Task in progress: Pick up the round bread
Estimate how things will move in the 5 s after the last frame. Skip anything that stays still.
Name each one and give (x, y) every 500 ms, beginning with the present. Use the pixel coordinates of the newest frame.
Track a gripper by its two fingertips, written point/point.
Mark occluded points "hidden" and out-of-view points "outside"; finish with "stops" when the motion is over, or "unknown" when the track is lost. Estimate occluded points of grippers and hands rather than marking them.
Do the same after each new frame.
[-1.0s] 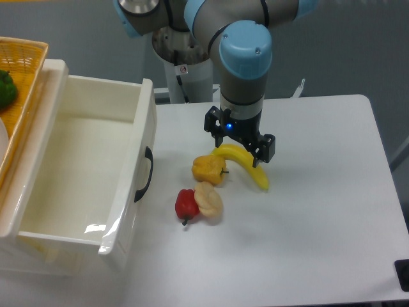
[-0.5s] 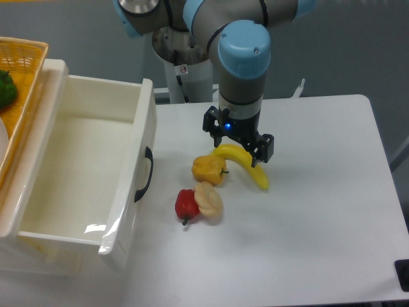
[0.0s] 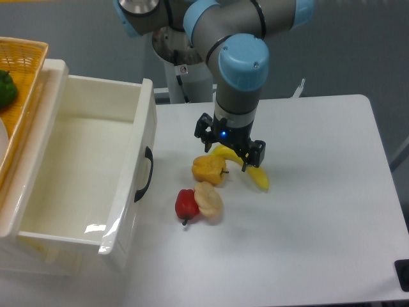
round beige bread: (208, 200) (208, 200) (208, 200) (208, 200) (208, 200) (208, 200) (208, 200) (208, 200) (209, 202) (211, 206) (215, 207)
gripper: (243, 167)/(209, 149) (236, 177)/(201, 165) (227, 185)/(192, 178) (221, 187)/(188, 181) (221, 192)/(188, 185) (220, 193)/(188, 186) (219, 194)/(187, 188) (220, 196)/(188, 190) (209, 196)/(198, 194) (205, 200)/(205, 200) (210, 200)/(210, 200)

